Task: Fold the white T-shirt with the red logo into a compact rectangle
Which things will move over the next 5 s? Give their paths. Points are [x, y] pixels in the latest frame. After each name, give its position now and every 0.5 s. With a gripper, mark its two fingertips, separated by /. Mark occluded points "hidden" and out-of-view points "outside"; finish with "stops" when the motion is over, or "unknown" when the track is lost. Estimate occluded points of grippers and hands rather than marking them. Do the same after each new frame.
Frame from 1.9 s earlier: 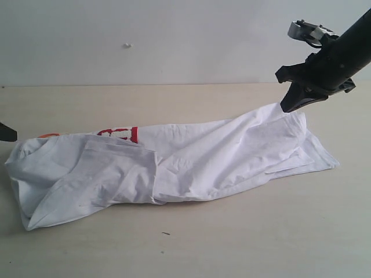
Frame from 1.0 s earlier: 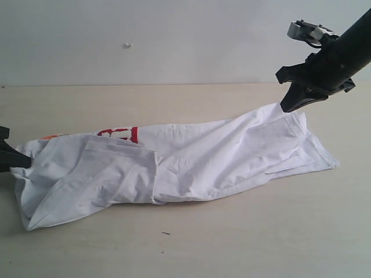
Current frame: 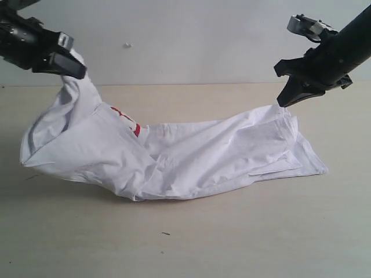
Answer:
white T-shirt with red logo: [167, 149] [198, 151] [218, 157] [230, 162] [230, 162] [230, 162] [230, 162] [230, 162] [231, 159] [237, 147] [241, 149]
robot's left gripper: [83, 74]/[85, 74] [186, 57]/[188, 57] [267, 101]/[270, 101] [285, 114]/[300, 118] [224, 73]/[249, 79] [109, 42]/[131, 41] [27, 18]/[27, 18] [20, 25]/[21, 24] [18, 17]/[18, 17] [16, 13]/[17, 13] [16, 11]/[16, 11]
robot's right gripper: [279, 104]/[279, 104] [293, 44]/[293, 44] [298, 23]/[298, 23] [295, 23]/[295, 23] [296, 28]/[299, 29] [280, 107]/[301, 114] [288, 134]/[311, 141] [273, 132]/[293, 140] [260, 126]/[273, 133] [267, 89]/[268, 89] [278, 108]/[282, 108]

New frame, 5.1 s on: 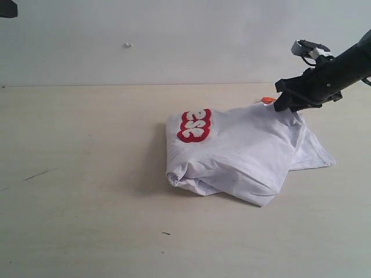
white T-shirt with red logo: [242, 150] [242, 150] [242, 150] [238, 152] [224, 157] [212, 162] stops
robot's left gripper: [16, 11]/[16, 11] [16, 11]/[16, 11] [28, 26]/[29, 25] [31, 37]/[31, 37] [31, 32]/[31, 32] [31, 32]/[32, 32] [33, 32]/[34, 32] [34, 32]/[34, 32] [30, 27]/[30, 27] [164, 131]/[165, 131] [171, 172]/[171, 172]
robot's right gripper: [275, 108]/[286, 110] [281, 79]/[301, 82] [292, 99]/[292, 99] [282, 145]/[282, 145] [258, 162]/[259, 162] [258, 115]/[258, 115] [243, 129]/[243, 129] [224, 167]/[225, 167] [211, 140]/[211, 140] [269, 108]/[269, 108] [255, 138]/[255, 138]

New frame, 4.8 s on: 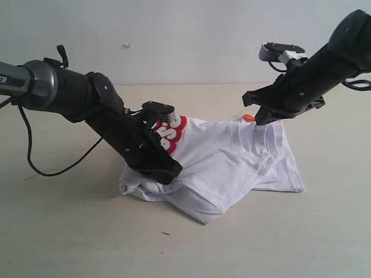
robot's left gripper: [170, 182]/[170, 182] [173, 136]/[174, 136] [170, 138]/[170, 138] [165, 153]/[165, 153] [155, 198]/[155, 198] [156, 133]/[156, 133] outside outside outside outside outside
robot's right gripper: [257, 122]/[257, 122] [270, 138]/[270, 138] [266, 129]/[266, 129] [259, 134]/[259, 134] [264, 153]/[264, 153] [272, 86]/[273, 86] outside outside outside outside outside

